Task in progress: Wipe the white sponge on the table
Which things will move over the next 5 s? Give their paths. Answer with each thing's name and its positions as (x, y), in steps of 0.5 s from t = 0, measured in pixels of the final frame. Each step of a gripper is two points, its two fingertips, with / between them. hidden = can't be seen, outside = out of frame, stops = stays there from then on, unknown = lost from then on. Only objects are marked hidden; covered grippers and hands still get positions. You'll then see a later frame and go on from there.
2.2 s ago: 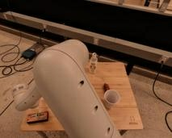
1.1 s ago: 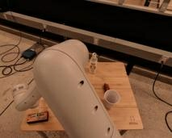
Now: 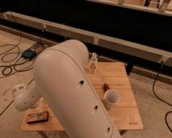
robot's right gripper: (37, 115)/(36, 96) (37, 115)/(36, 96) (39, 113)/(38, 94) (48, 102)/(48, 84) (59, 92)/(59, 76) (66, 86)/(66, 71) (69, 83)/(69, 69) (71, 81)/(70, 68) (71, 77)/(70, 72) (71, 75)/(71, 74) (71, 75)/(71, 74)

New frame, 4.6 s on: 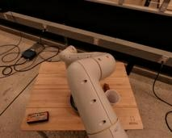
white sponge: hidden hidden (73, 72) (68, 71) (60, 72) (57, 76) (56, 81) (58, 85) (64, 82) (71, 80) (71, 77)
robot's right gripper: (71, 75)/(71, 74) (71, 75)/(71, 74) (67, 73)/(67, 73) (60, 73)/(60, 72) (51, 75)/(51, 75) (42, 80)/(42, 79) (39, 83)/(39, 82) (48, 86)/(48, 85) (61, 82)/(61, 81) (67, 77)/(68, 77) (65, 76)/(65, 75)

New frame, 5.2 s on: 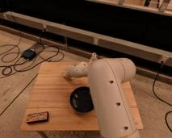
white sponge: (69, 77) (61, 75) (53, 79) (51, 82) (60, 83) (67, 82) (73, 80) (75, 77) (72, 76) (66, 76) (58, 81)
robot's right gripper: (63, 75)/(63, 74) (54, 76)/(54, 75) (44, 80)/(44, 79) (44, 84)/(45, 83) (53, 84)/(53, 83) (62, 81)/(62, 80) (67, 77)/(67, 76) (69, 76)/(69, 75) (67, 74)/(67, 73) (60, 75)/(60, 75) (46, 83)/(46, 82)

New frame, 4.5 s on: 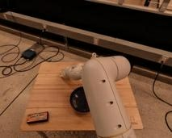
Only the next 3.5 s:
white sponge: (66, 76) (58, 81) (50, 86) (58, 85) (66, 83) (73, 81) (72, 79) (71, 79)
robot's right gripper: (60, 75)/(60, 75) (46, 83)/(46, 82) (44, 89)/(44, 88) (56, 86)/(56, 85) (64, 84)/(64, 83) (69, 81)/(69, 80) (67, 79)/(67, 79) (66, 80)/(66, 78)

